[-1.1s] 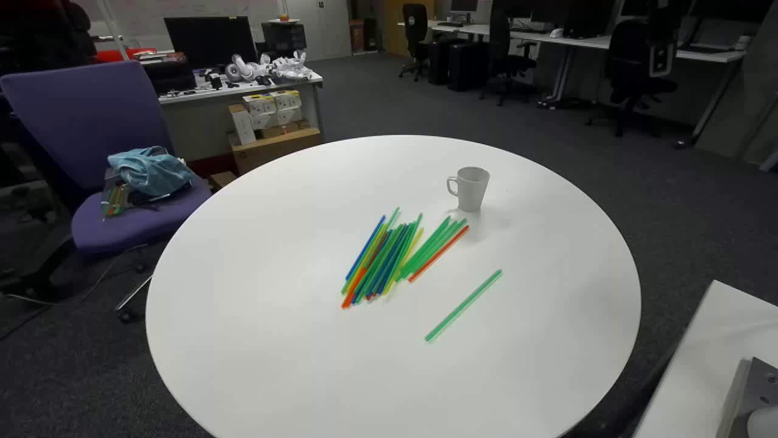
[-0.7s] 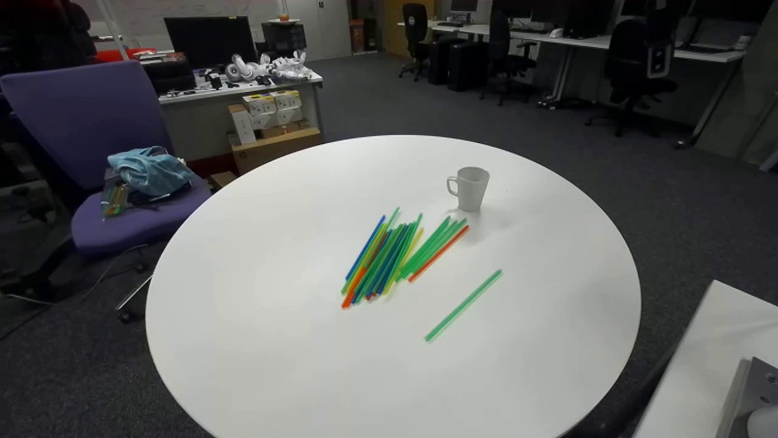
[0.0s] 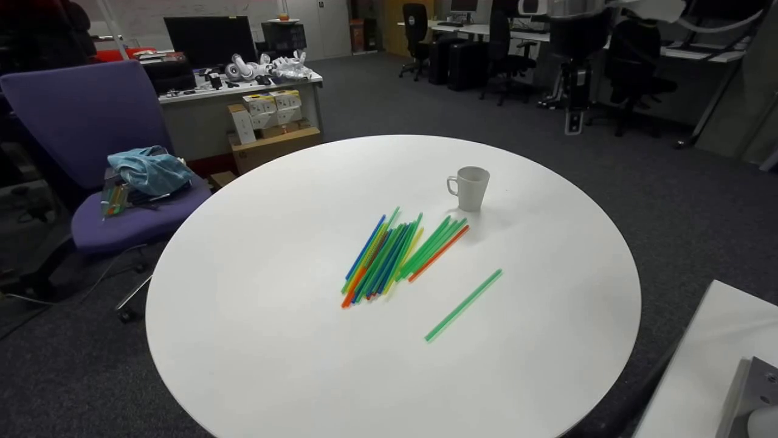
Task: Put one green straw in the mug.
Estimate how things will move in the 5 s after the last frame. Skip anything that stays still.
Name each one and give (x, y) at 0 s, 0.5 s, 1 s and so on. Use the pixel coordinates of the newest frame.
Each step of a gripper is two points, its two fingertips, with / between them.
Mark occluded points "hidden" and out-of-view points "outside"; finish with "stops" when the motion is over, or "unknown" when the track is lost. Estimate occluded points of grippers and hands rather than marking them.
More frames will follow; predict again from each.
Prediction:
green straw: (464, 305) (464, 305) (464, 305) (464, 305) (464, 305) (464, 305) (464, 305) (464, 305) (464, 305) (464, 305) (463, 284)
gripper: (567, 110)/(572, 132) (527, 152)/(549, 169) (532, 160)/(562, 176) (532, 162)/(562, 177) (501, 192)/(531, 209) (469, 239)/(498, 260) (451, 260)/(481, 282) (453, 273)/(486, 294) (458, 283)/(490, 303) (465, 292)/(481, 302) (474, 286)/(475, 287)

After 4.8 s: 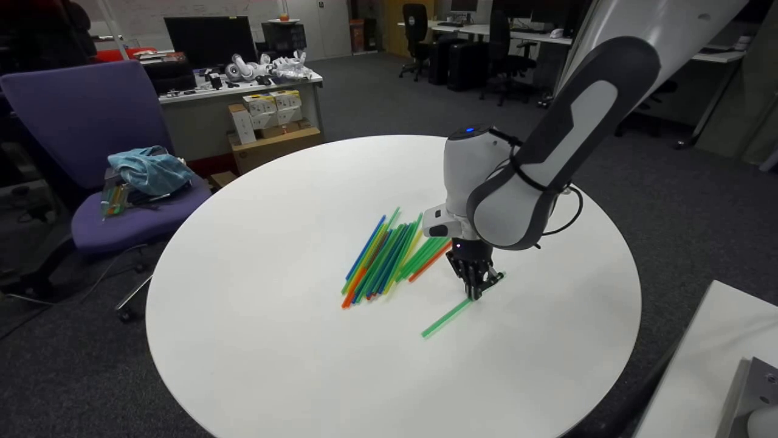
green straw: (463, 304) (464, 253) (465, 202) (470, 156) (488, 129) (496, 137) (494, 155) (491, 168) stops
gripper: (470, 295)/(474, 298) (477, 251)/(479, 253) (470, 193)/(470, 193) (475, 145)/(475, 145) (497, 114)/(497, 115) (512, 114)/(513, 114) (507, 134)/(507, 134) (506, 142)/(507, 142) (500, 141)/(515, 148) (487, 151)/(512, 166) (475, 145)/(496, 160)

